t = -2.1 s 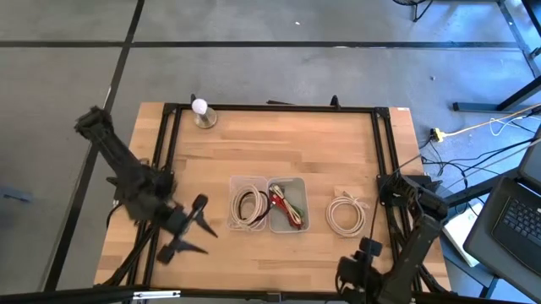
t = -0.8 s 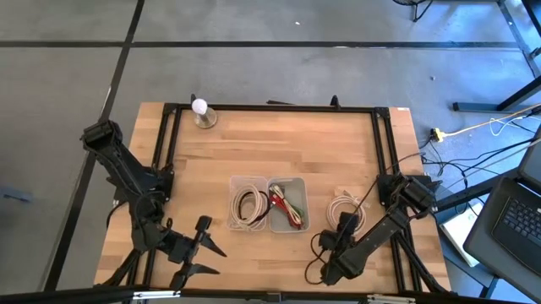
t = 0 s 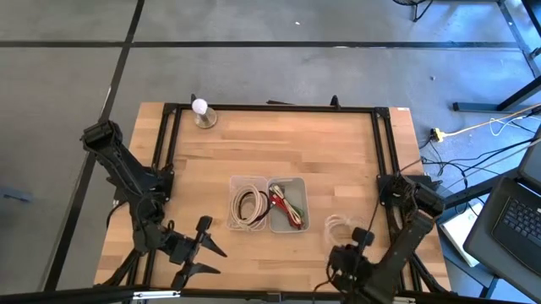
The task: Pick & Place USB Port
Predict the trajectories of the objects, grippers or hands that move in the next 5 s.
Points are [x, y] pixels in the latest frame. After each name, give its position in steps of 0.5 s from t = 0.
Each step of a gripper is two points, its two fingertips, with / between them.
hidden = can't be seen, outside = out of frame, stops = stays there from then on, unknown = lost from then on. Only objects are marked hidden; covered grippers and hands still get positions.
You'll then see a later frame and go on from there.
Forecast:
white coiled cable: [341, 231] [309, 240] [290, 249] [277, 248] [269, 241] [264, 235] [264, 236] [263, 232] [258, 215] [235, 194] [236, 197]
robot's left gripper: [227, 257]/[221, 271] [240, 245]/[236, 259] [252, 250]/[246, 263] [260, 251]/[251, 267] [253, 261]/[241, 276] [255, 256]/[243, 272] [253, 258]/[253, 259] [256, 259]/[256, 259] [254, 235]/[253, 235] [230, 209]/[230, 209] [229, 211]/[229, 211]
robot's right gripper: [342, 245]/[342, 245] [322, 259]/[322, 259] [310, 272]/[310, 272] [300, 279]/[300, 279] [286, 268]/[286, 268] [285, 263]/[285, 263] [284, 263]/[284, 263] [285, 271]/[288, 256] [318, 301]/[324, 284] [317, 295]/[323, 278] [310, 294]/[315, 277]

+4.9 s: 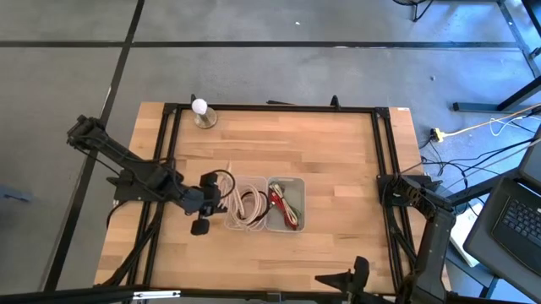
white coiled cable: [234, 197] [242, 198] [250, 200] [255, 201] [256, 200] [256, 200] [256, 202] [255, 204] [253, 205] stops
robot's left gripper: [227, 210]/[227, 210] [236, 210]/[236, 210] [247, 218]/[247, 218] [250, 216]/[250, 216] [249, 210]/[249, 211] [249, 216]/[249, 217] [250, 215]/[249, 219] [247, 211]/[245, 222] [245, 212]/[244, 219] [241, 214]/[240, 221] [238, 212]/[237, 220]

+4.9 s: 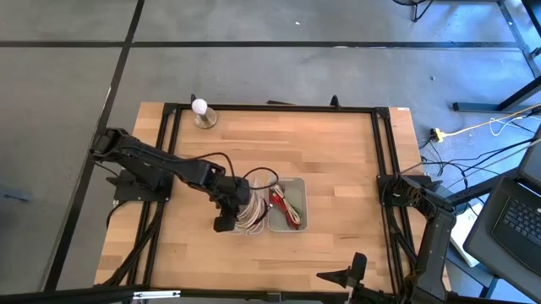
robot's left gripper: [239, 212]/[238, 220] [230, 215]/[228, 222] [225, 243]/[225, 243] [237, 195]/[236, 195] [199, 180]/[199, 180] [204, 186]/[204, 186] [211, 185]/[211, 185] [213, 175]/[213, 175] [214, 171]/[214, 171] stops
robot's right gripper: [314, 293]/[317, 275] [314, 293]/[317, 275] [309, 264]/[313, 249] [297, 191]/[299, 186] [337, 193]/[338, 189] [343, 207]/[343, 206] [342, 206]/[342, 206] [340, 193]/[340, 193] [324, 188]/[324, 188] [322, 182]/[322, 182] [322, 179]/[322, 179]

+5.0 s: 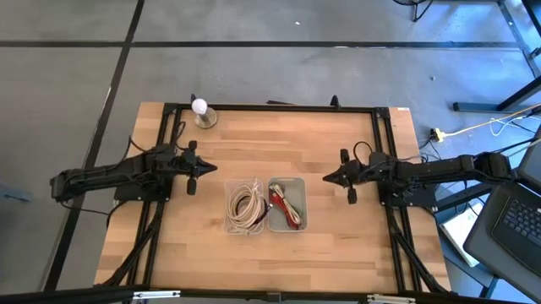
robot's left gripper: [217, 169]/[217, 169] [216, 163]/[216, 163] [217, 164]/[217, 164] [217, 162]/[217, 162] [213, 156]/[213, 156] [213, 155]/[213, 155] [213, 155]/[213, 155] [213, 155]/[213, 155] [213, 155]/[213, 155] [213, 155]/[213, 156] [214, 174]/[214, 174]
robot's right gripper: [322, 179]/[322, 179] [324, 162]/[324, 161] [325, 158]/[325, 156] [330, 151]/[331, 150] [343, 143]/[344, 141] [356, 139]/[356, 137] [343, 158]/[343, 156] [339, 169]/[339, 167] stops

